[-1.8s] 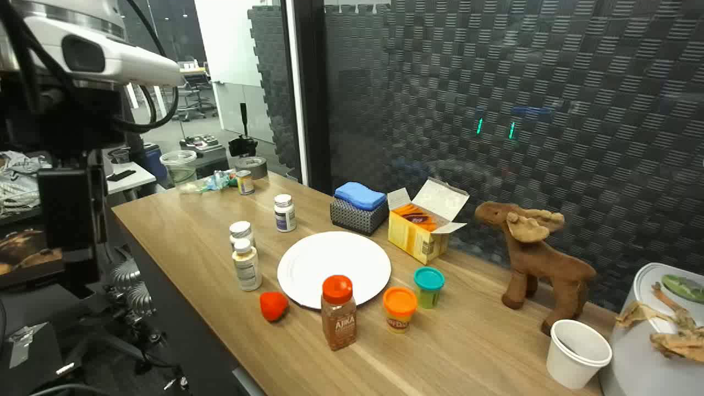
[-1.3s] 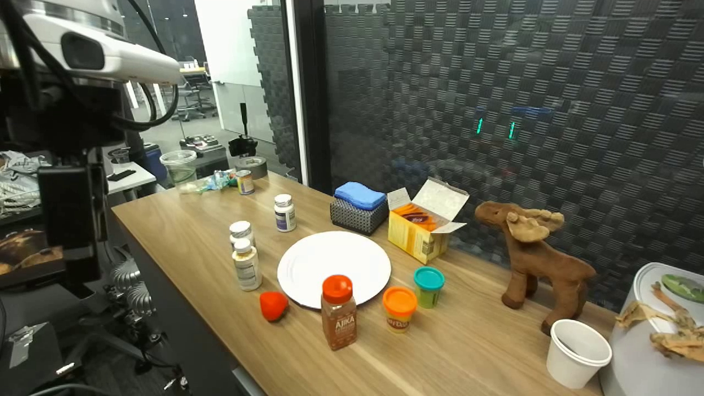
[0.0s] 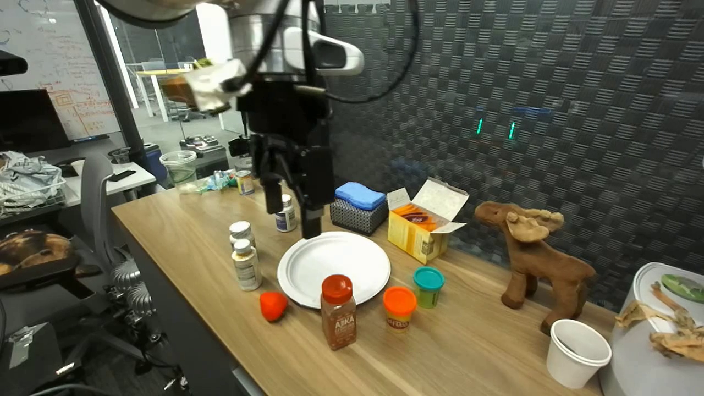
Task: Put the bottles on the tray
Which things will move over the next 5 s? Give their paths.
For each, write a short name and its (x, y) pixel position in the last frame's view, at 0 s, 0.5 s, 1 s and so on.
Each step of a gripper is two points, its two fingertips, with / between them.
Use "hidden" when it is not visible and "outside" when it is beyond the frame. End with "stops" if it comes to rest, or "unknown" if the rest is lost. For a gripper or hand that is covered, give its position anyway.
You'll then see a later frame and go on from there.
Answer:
green tub with teal lid: (429, 287) (429, 287) (429, 287) (429, 286) (428, 273) (415, 257) (366, 245) (344, 258) stops
gripper: (313, 236)/(278, 214) (422, 245)/(381, 220) (455, 278)/(414, 252) (458, 295)/(419, 269) (451, 298)/(431, 284) (438, 259)/(419, 250) (374, 249)/(359, 243) (364, 255)/(349, 248) (381, 240)/(365, 233) (391, 232)/(363, 215) (409, 287)/(380, 254)

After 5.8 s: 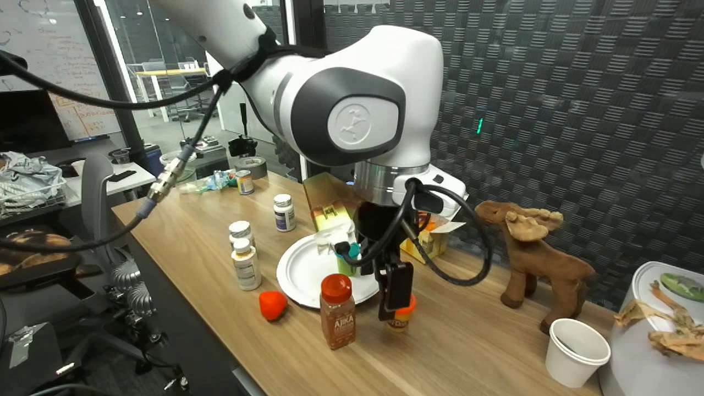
Play-Doh tub with orange lid: (399, 309) (398, 309) (397, 309) (391, 301) (375, 249) (356, 259) (336, 279) (335, 280) (338, 277) stops
gripper: (386, 318)/(367, 277) (396, 339)/(376, 295) (410, 321)/(394, 292) (399, 310)/(387, 288) (389, 250)/(377, 233) (339, 270)/(329, 252) (338, 287)/(328, 268) (345, 275)/(335, 257) (348, 272)/(335, 256) (349, 280)/(333, 265) (362, 251)/(333, 229)

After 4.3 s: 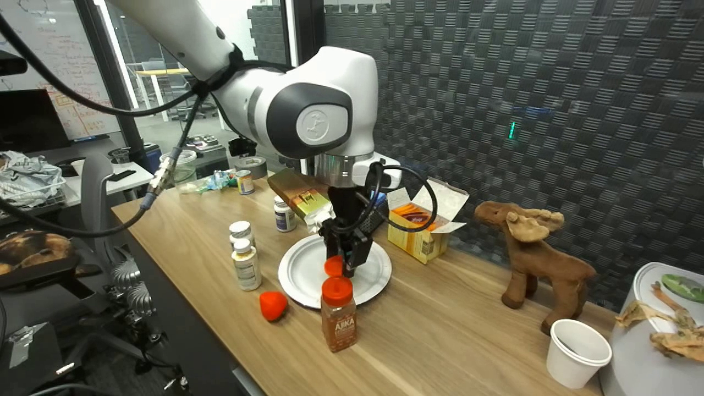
spice bottle with red cap: (339, 315) (339, 315) (339, 315) (339, 315) (339, 315) (339, 314) (339, 314) (339, 314) (329, 271) (303, 248) (289, 249)
gripper: (347, 277)/(333, 262) (358, 274)/(333, 253) (359, 232)/(334, 209) (337, 268)/(323, 236) (328, 295)/(317, 259) (332, 314)/(321, 273) (336, 309)/(325, 274) (334, 306)/(327, 285) (329, 265)/(321, 248) (294, 226)/(286, 214) (279, 237)/(271, 223)

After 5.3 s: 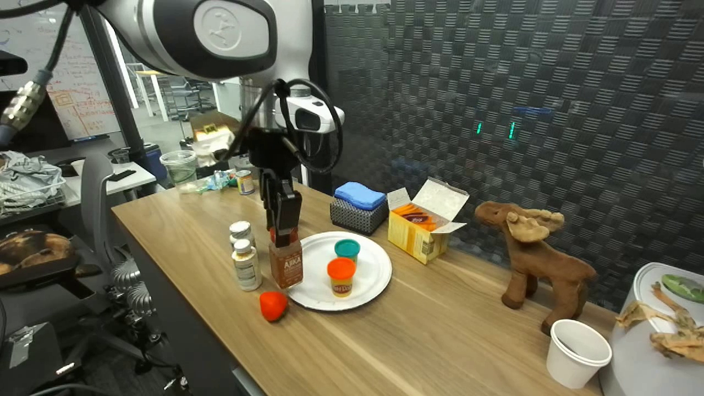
Play-Doh tub with orange lid: (342, 277) (342, 277) (348, 278) (357, 278) stops
spice bottle with red cap: (286, 253) (304, 258) (316, 263) (327, 269) (333, 272) stops
gripper: (283, 245)/(275, 231) (303, 250)/(294, 236) (316, 259)/(306, 245) (331, 262)/(319, 249) (330, 262)/(314, 244) (310, 226)/(287, 210) (288, 188)/(262, 178) (282, 203)/(255, 191) (281, 202)/(254, 191) (292, 207)/(265, 198) (289, 207)/(276, 203)

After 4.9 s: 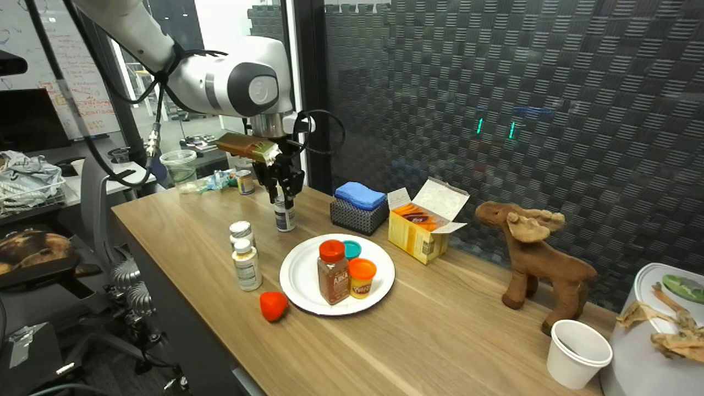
white pill bottle with blue label: (285, 213) (292, 201) (315, 187) (329, 209) (329, 225) (323, 235) (328, 236) (334, 238) (340, 239) stops
gripper: (290, 207)/(275, 202) (296, 196)/(283, 193) (318, 177)/(306, 174) (334, 202)/(322, 197) (331, 219)/(320, 212) (325, 228)/(315, 221) (330, 240)/(320, 232) (341, 236)/(330, 228) (344, 235)/(326, 223) (320, 202)/(298, 190) (265, 211)/(245, 197)

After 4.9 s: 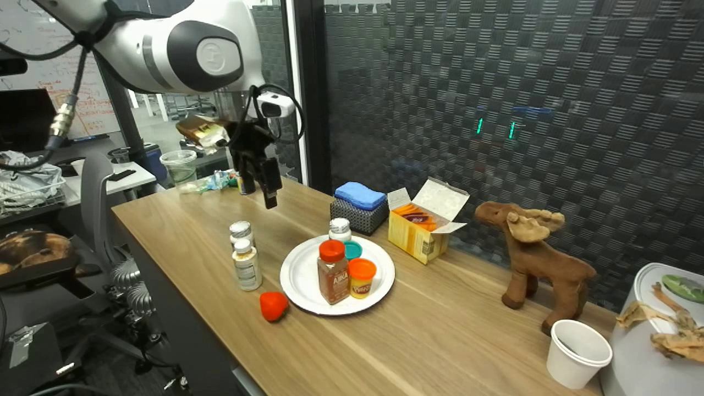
white pill bottle with purple label: (243, 243) (243, 243) (243, 243) (243, 243) (243, 243) (243, 243) (267, 233) (292, 223) (311, 236) (312, 252) (316, 254)
gripper: (272, 207)/(251, 193) (239, 230)/(217, 214) (243, 232)/(220, 218) (251, 234)/(226, 220) (250, 235)/(227, 223) (247, 233)/(235, 227) (270, 213)/(259, 206) (294, 211)/(284, 204) (313, 226)/(304, 217) (314, 243)/(306, 234) (320, 243)/(311, 234)

